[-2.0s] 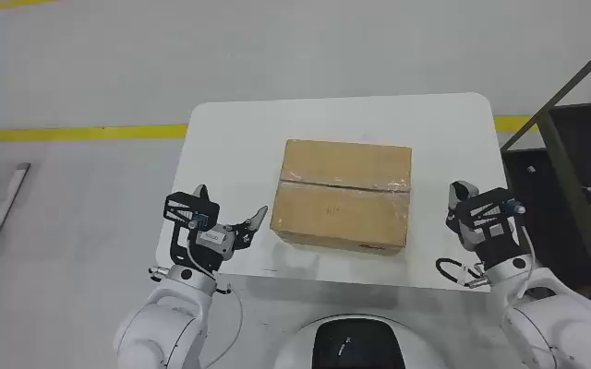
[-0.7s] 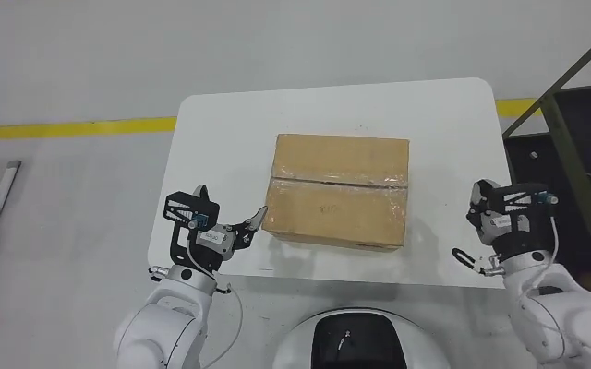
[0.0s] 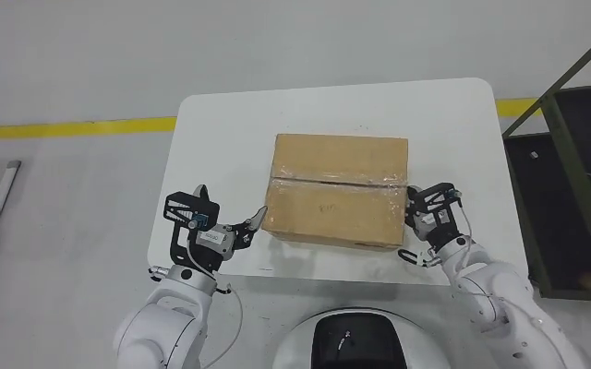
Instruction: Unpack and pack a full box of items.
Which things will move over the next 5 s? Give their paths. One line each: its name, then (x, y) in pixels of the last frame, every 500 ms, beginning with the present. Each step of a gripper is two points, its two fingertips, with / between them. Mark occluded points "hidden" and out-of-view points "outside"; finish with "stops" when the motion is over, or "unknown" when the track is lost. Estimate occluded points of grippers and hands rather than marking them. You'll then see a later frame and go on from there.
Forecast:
cardboard box: (337, 191) (325, 187) stops
clear tape strip: (338, 183) (327, 177) (327, 177) (327, 177) (327, 177) (327, 177) (327, 177) (326, 177) (310, 171) (265, 154) (235, 154)
robot's left gripper: (200, 188)/(270, 211) (200, 188)/(270, 211) (274, 167)/(340, 220) (301, 163)/(365, 221) (340, 146)/(392, 204) (356, 153)/(391, 212) (361, 166)/(376, 200) (365, 165)/(375, 194) (368, 165)/(368, 166) (278, 134)/(279, 134) (198, 152)/(199, 152)
robot's right gripper: (403, 191)/(404, 190) (395, 176)/(395, 176) (442, 180)/(442, 180) (459, 188)/(460, 188) (465, 191)/(465, 191) (475, 194)/(476, 194) (475, 193)/(475, 193) (472, 192)/(473, 192) (470, 192)/(471, 192) (466, 190)/(467, 189) (460, 184)/(461, 184)

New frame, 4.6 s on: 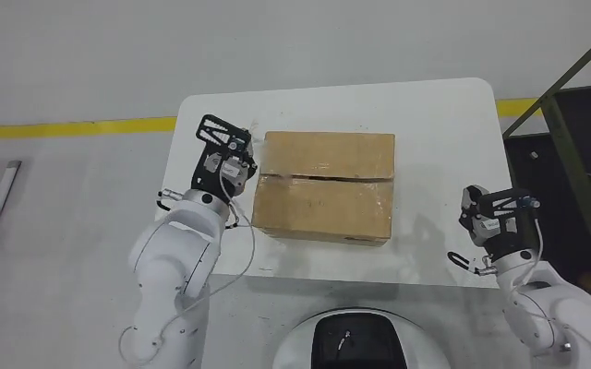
clear tape strip: (253, 149) (229, 156) (205, 163) (187, 170) (180, 178) (173, 186) (206, 207) (213, 211) stops
robot's left gripper: (249, 135)/(249, 135) (186, 154)/(187, 154) (158, 166)/(159, 166) (143, 165)/(143, 164) (116, 179)/(152, 155) (90, 192)/(135, 156) (154, 150)/(215, 144) (312, 142)/(370, 176) (310, 152)/(355, 201) (304, 132)/(333, 187) (308, 134)/(326, 173)

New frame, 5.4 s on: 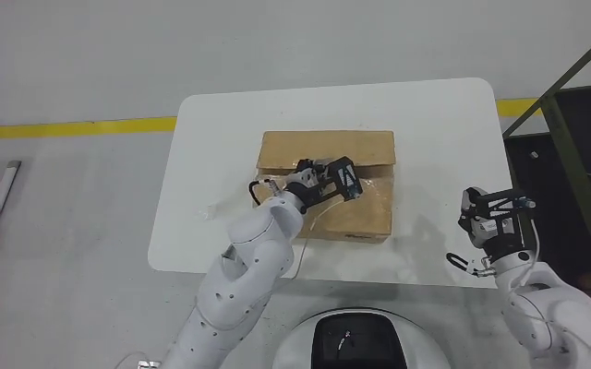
cardboard box: (324, 185) (335, 202) (335, 200) (336, 192) (336, 192) (336, 192) (336, 192) (336, 192) (336, 192) (335, 192) (331, 192)
robot's left gripper: (325, 161)/(325, 161) (334, 170)/(335, 173) (333, 92)/(350, 154) (347, 68)/(350, 132) (355, 78)/(352, 139) (337, 63)/(358, 129) (286, 115)/(341, 169) (273, 123)/(335, 174) stops
robot's right gripper: (465, 191)/(466, 191) (465, 192)/(466, 192) (473, 190)/(474, 190) (480, 192)/(481, 192) (483, 193)/(483, 193) (487, 179)/(488, 179) (450, 195)/(450, 194) (443, 200)/(444, 199) (416, 201)/(418, 199) (391, 217)/(406, 199) (381, 216)/(392, 201)

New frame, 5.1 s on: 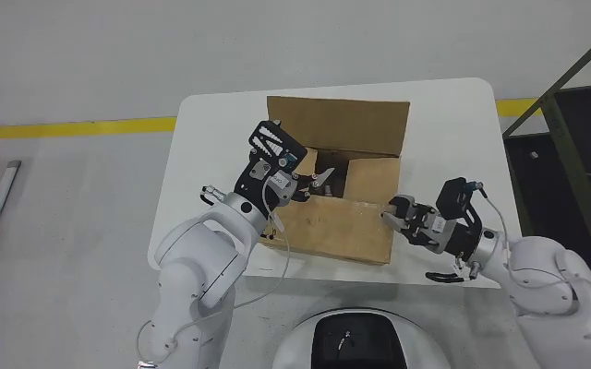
cardboard box: (330, 192) (330, 195) (329, 185) (329, 175) (330, 177) (330, 179) (329, 181) (329, 183) (328, 185) stops
robot's left gripper: (273, 123)/(335, 174) (273, 123)/(335, 174) (263, 115)/(330, 164) (274, 122)/(334, 171) (292, 145)/(341, 202) (307, 165)/(351, 230) (302, 161)/(350, 227) (308, 152)/(354, 219) (308, 153)/(354, 219) (304, 164)/(347, 222) (283, 166)/(317, 217)
robot's right gripper: (380, 217)/(390, 203) (372, 221)/(373, 218) (387, 196)/(387, 195) (391, 197)/(391, 196) (391, 212)/(402, 193) (435, 173)/(438, 170) (382, 230)/(382, 230) (376, 243)/(377, 242) (425, 207)/(425, 207) (396, 224)/(396, 224) (411, 221)/(411, 220)

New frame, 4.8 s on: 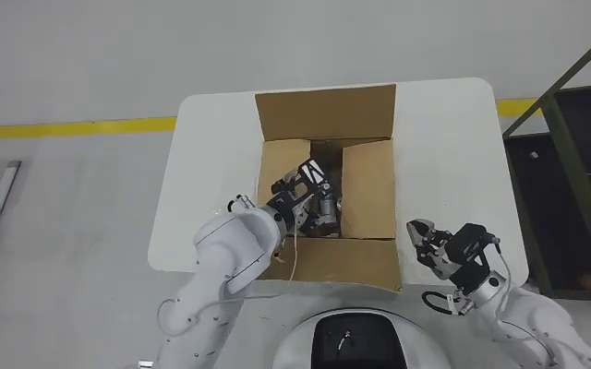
robot's left gripper: (291, 169)/(328, 221) (282, 169)/(309, 210) (295, 181)/(295, 181) (266, 151)/(294, 181) (197, 129)/(252, 172) (182, 147)/(234, 185) (180, 131)/(242, 165) (266, 109)/(332, 156) (331, 154)/(385, 202) (330, 177)/(383, 207) (330, 196)/(377, 200)
robot's right gripper: (407, 223)/(407, 222) (418, 210)/(419, 209) (395, 191)/(395, 191) (374, 195)/(374, 195) (378, 190)/(378, 190) (376, 191)/(376, 191) (389, 174)/(389, 173) (447, 164)/(447, 164) (455, 185)/(455, 185) (426, 198)/(426, 198) (414, 209)/(414, 209)

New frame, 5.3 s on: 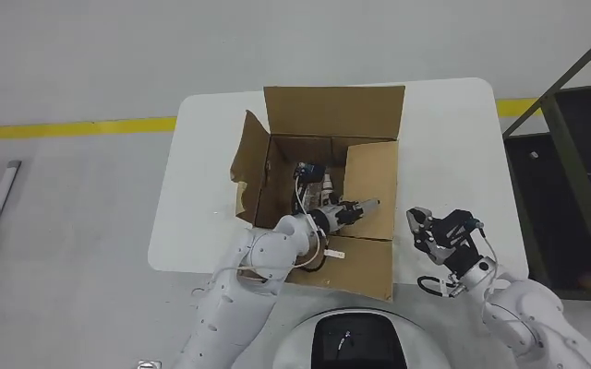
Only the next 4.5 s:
cardboard box: (325, 187) (330, 189) (331, 189) (333, 189) (333, 189) (332, 190) (331, 191) (333, 191) (337, 190) (340, 190)
robot's left gripper: (335, 201)/(380, 203) (349, 201)/(385, 188) (378, 179)/(426, 183) (428, 196)/(484, 220) (433, 210)/(490, 238) (397, 182)/(454, 205) (291, 163)/(345, 184) (254, 165)/(307, 182) (262, 160)/(316, 177) (325, 162)/(381, 192)
robot's right gripper: (407, 211)/(407, 211) (406, 208)/(406, 208) (441, 188)/(469, 179) (486, 162)/(502, 161) (454, 165)/(466, 161) (453, 176)/(453, 176) (451, 180)/(452, 180) (453, 181)/(453, 181) (459, 176)/(459, 176) (472, 170)/(505, 156)

